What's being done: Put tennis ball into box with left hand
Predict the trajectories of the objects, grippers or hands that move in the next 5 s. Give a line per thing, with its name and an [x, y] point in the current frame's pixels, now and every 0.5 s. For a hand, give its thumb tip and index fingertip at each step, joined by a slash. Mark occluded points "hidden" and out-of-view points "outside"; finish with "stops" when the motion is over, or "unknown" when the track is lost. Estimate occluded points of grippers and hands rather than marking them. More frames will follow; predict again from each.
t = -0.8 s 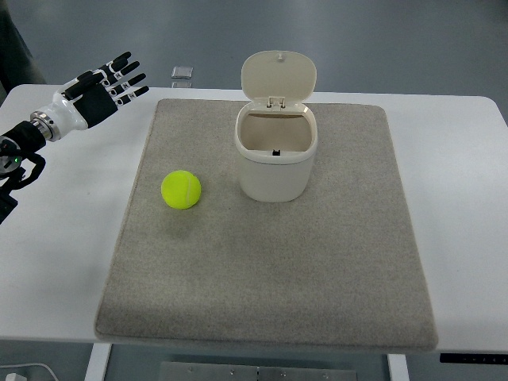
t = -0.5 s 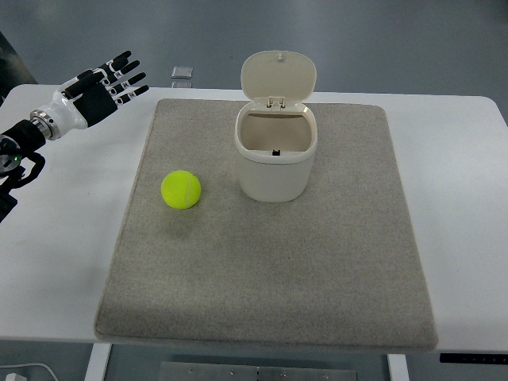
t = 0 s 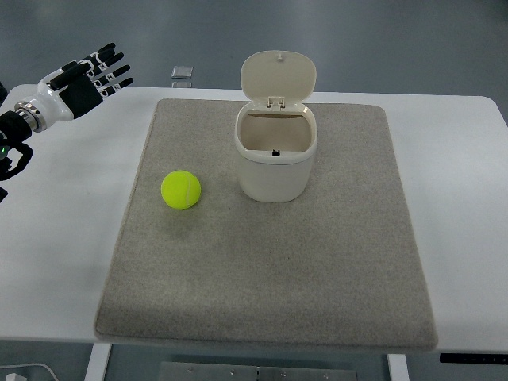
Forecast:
yellow tennis ball: [181, 190] [181, 190] [181, 190] [181, 190] [181, 190] [181, 190] [181, 190] [185, 189] [181, 180] [195, 136] [237, 114]
black and white robot hand: [89, 66]/[114, 44] [88, 72]/[117, 46] [123, 99]/[145, 53] [153, 129]/[170, 69] [162, 171]/[188, 114] [171, 212]/[206, 158] [172, 210]/[203, 170] [177, 208]/[203, 175] [175, 198]/[200, 165] [187, 157]/[215, 120] [225, 137]/[260, 101]

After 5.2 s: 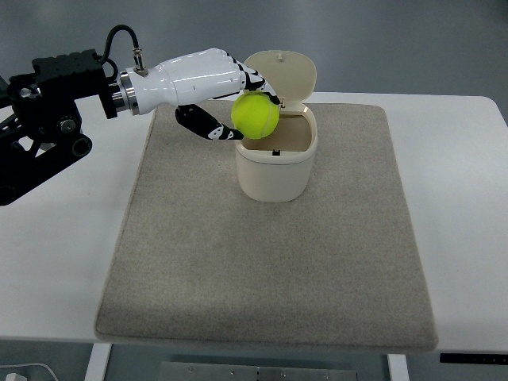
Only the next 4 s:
yellow tennis ball: [255, 115] [268, 130] [282, 145] [287, 151] stops
black and white robot hand: [242, 137]/[279, 103] [234, 134]/[276, 82] [227, 131]/[273, 60] [196, 114]/[230, 46] [150, 88]/[162, 38] [127, 79]/[129, 55] [119, 65]/[120, 50] stops

